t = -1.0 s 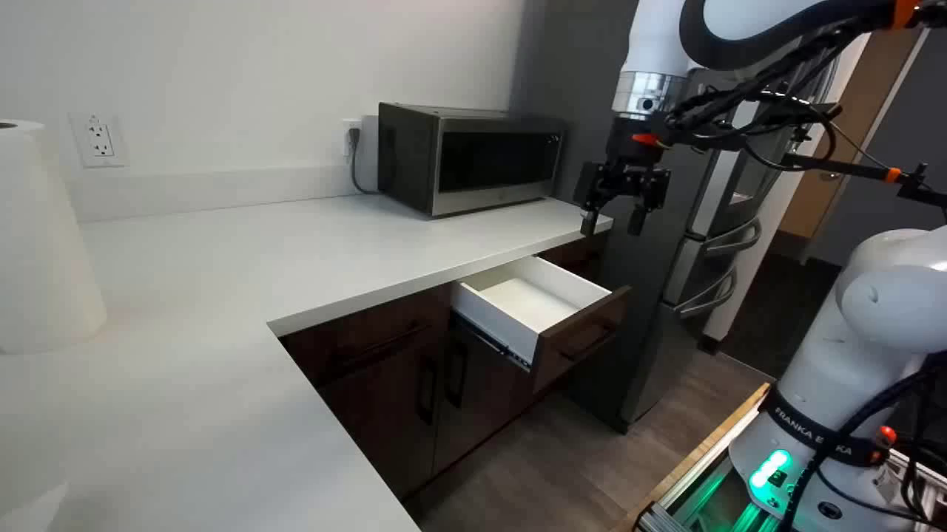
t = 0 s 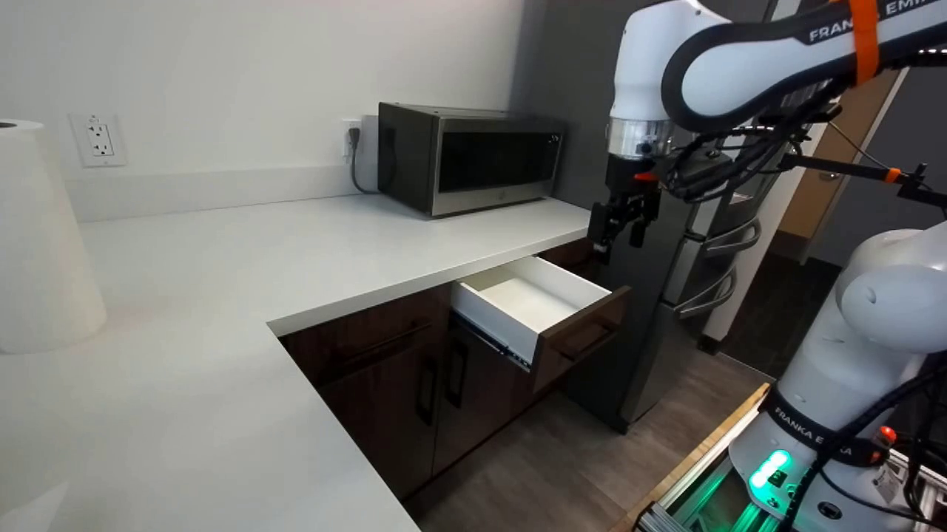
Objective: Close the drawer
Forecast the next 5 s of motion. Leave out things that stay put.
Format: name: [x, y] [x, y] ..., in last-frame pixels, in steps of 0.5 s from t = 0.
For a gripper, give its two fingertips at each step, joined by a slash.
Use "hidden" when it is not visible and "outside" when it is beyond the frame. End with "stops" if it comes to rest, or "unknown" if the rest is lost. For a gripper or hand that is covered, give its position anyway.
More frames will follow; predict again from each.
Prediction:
dark wooden drawer with white interior: [539, 312] [539, 312] [539, 312] [539, 312] [539, 312] [539, 312] [536, 310] [525, 304] [512, 297] [502, 292] [493, 287]
gripper: [634, 246]/[603, 262] [593, 260]/[568, 276] [580, 302]/[557, 315] [579, 303]/[557, 318] [583, 315]/[562, 331] [583, 339]/[575, 346] [579, 329]/[579, 329] [570, 315]/[570, 315] [547, 309]/[547, 309] [544, 311]/[543, 311] [540, 302]/[539, 302]

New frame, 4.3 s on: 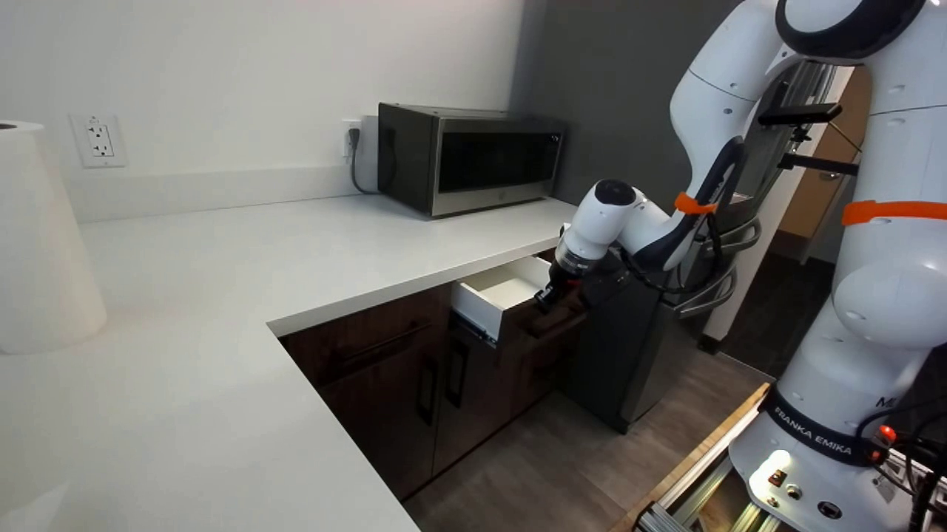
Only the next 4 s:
dark wooden drawer with white interior: [506, 294] [497, 290] [488, 285] [479, 281] [475, 279] [471, 276] stops
gripper: [544, 311]/[544, 311] [544, 306]/[543, 306] [530, 296]/[530, 296] [514, 287]/[514, 287] [508, 282]/[508, 282] [508, 280]/[508, 281] [504, 277]/[504, 277] [506, 279]/[506, 279] [515, 284]/[512, 285]

